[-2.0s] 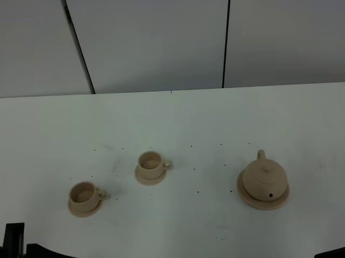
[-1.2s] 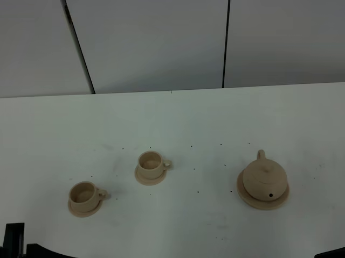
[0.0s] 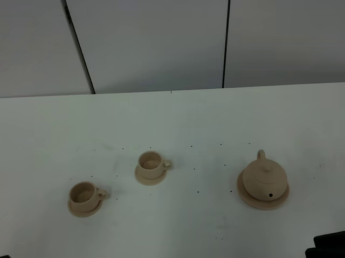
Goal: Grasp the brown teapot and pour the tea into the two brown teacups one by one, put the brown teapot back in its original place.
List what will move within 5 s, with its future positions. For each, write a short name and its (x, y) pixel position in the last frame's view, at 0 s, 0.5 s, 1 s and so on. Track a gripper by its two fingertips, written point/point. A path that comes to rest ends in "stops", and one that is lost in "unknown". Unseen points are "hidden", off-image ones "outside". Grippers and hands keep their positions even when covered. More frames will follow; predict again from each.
right gripper: (315, 242)/(306, 254) (314, 239)/(305, 252) (314, 233)/(305, 247) (314, 230)/(305, 245) (314, 230)/(305, 244) (314, 230)/(305, 244) (314, 230)/(305, 244) (314, 230)/(305, 244) (314, 229)/(305, 244) (312, 216)/(305, 228) (306, 174)/(303, 180)

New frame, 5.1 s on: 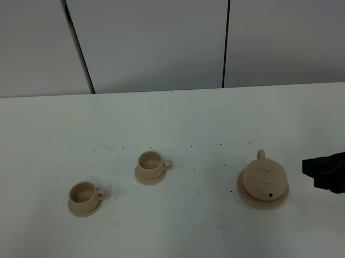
right gripper: (304, 164)/(303, 168) (290, 115)/(285, 124) (285, 89)/(281, 104) (281, 98)/(280, 111) (270, 116)/(271, 125) (253, 135)/(260, 143) (251, 146)/(260, 153) (253, 151)/(262, 157) (258, 153)/(266, 159) (265, 151)/(270, 157) (274, 154)/(273, 158)

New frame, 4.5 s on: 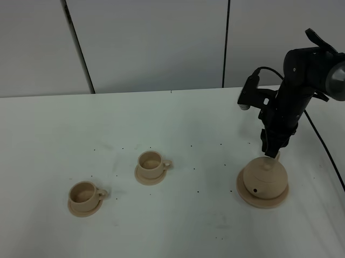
right gripper: (266, 151)/(271, 157) (274, 154)/(273, 158) (282, 157)/(276, 159) (290, 160)/(279, 160) (291, 160)/(276, 159) (294, 160)/(277, 158) (294, 160)/(276, 157) (296, 159)/(277, 157) (299, 159)/(280, 156) stops

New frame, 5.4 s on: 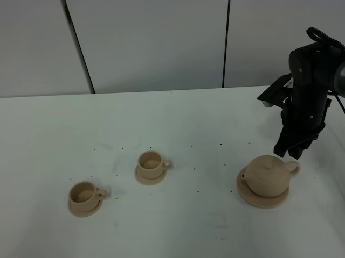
right gripper: (295, 157)/(279, 155) (293, 164)/(276, 161) (293, 164)/(274, 160) (296, 164)/(274, 159) (300, 165)/(278, 160) (302, 149)/(292, 150) (293, 149)/(296, 152) (295, 153)/(300, 157) (301, 163)/(309, 166) (298, 172)/(309, 171) (294, 179)/(304, 177)

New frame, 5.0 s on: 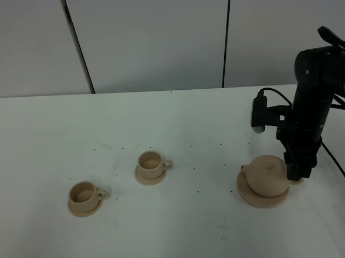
right gripper: (294, 179)/(304, 177) (293, 181)/(303, 180) (295, 183)/(304, 182) (296, 183)/(305, 183) (296, 183)/(305, 183) (296, 184)/(305, 184) (296, 184)/(305, 184) stops

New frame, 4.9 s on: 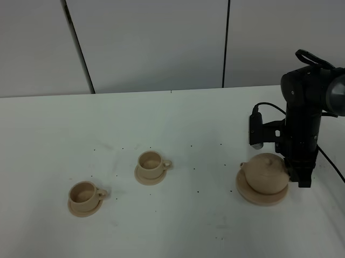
right gripper: (296, 181)/(305, 187) (296, 181)/(305, 187) (296, 179)/(305, 185) (296, 179)/(304, 184) (294, 179)/(303, 184) (294, 178)/(303, 183) (294, 178)/(305, 181) (294, 177)/(309, 178) (295, 178)/(311, 179) stops

